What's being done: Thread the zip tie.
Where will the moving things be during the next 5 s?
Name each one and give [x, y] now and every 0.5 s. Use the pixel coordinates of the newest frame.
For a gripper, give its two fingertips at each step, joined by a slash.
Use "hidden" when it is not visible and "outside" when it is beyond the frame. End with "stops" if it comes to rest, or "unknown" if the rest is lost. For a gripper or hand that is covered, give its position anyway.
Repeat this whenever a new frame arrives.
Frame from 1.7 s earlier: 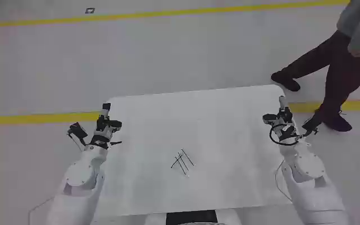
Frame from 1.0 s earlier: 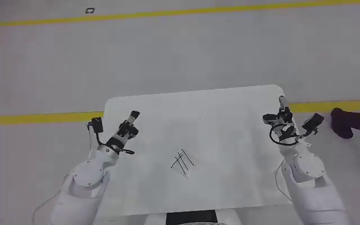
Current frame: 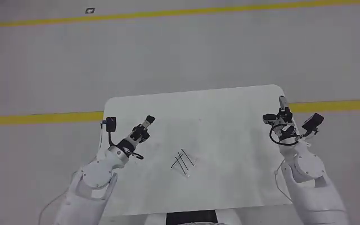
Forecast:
robot's left gripper: [144, 131]/[152, 117] [151, 144]/[168, 131] [154, 143]/[172, 133] [159, 149]/[182, 144] [160, 152]/[186, 150] [158, 153]/[184, 153] [159, 148]/[188, 160] [160, 148]/[189, 163] [160, 148]/[189, 163] [160, 148]/[189, 163] [159, 152]/[189, 164]

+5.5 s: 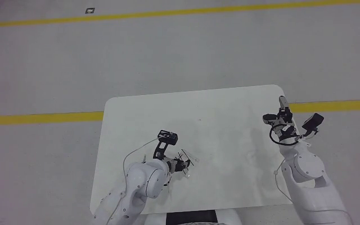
robot's left gripper: [159, 154]/[190, 163] [167, 155]/[198, 166] [167, 154]/[198, 164] [168, 153]/[199, 162] [171, 155]/[201, 165] [172, 159]/[203, 165] [170, 158]/[201, 165] [177, 159]/[195, 164] [181, 159]/[190, 162] [180, 159]/[187, 161] [179, 159]/[186, 161]

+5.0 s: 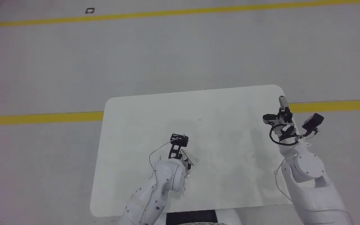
robot's left gripper: [179, 159]/[186, 161] [180, 158]/[189, 161] [180, 158]/[189, 160] [180, 158]/[190, 160] [180, 158]/[189, 159] [180, 156]/[188, 158] [184, 157]/[184, 157] [184, 159]/[184, 159] [179, 162]/[179, 162] stops

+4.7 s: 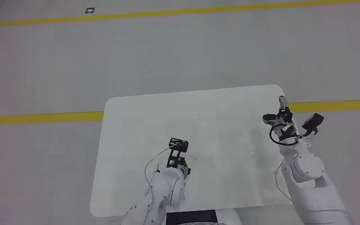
robot's left gripper: [182, 163]/[183, 163] [178, 161]/[178, 161] [179, 163]/[179, 163] [175, 167]/[176, 167] [173, 169]/[174, 170] [166, 171]/[166, 171] [169, 173]/[169, 173] [168, 176]/[168, 176] [172, 181]/[172, 182] [176, 181]/[176, 181] [176, 171]/[177, 171]

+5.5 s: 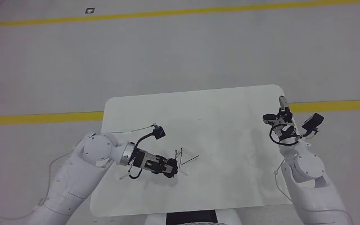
robot's right gripper: [283, 95]/[267, 115] [224, 101]/[227, 116] [210, 104]/[220, 116] [185, 131]/[195, 134] [185, 134]/[193, 137] [186, 139]/[188, 145] [186, 139]/[188, 145] [180, 147]/[186, 150] [174, 148]/[178, 150] [175, 150]/[177, 151] [176, 153]/[176, 153]

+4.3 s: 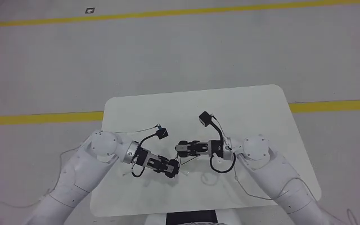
black zip tie: [176, 165] [176, 165] [177, 164] [180, 158] [184, 151] [188, 144] [192, 136] [192, 133] [190, 132] stops
robot's left gripper: [178, 171]/[178, 171] [178, 171]/[178, 171] [178, 171]/[178, 171] [175, 168]/[179, 174] [172, 165]/[177, 174] [176, 160]/[178, 164] [174, 152]/[171, 149] [175, 153]/[170, 150] [180, 144]/[176, 137] [182, 144]/[179, 137] [184, 141]/[181, 133]
robot's right gripper: [175, 148]/[177, 149] [176, 153]/[176, 153] [176, 152]/[176, 152] [178, 148]/[179, 148] [183, 138]/[183, 139] [191, 133]/[190, 133] [196, 125]/[196, 126] [197, 123]/[197, 124] stops

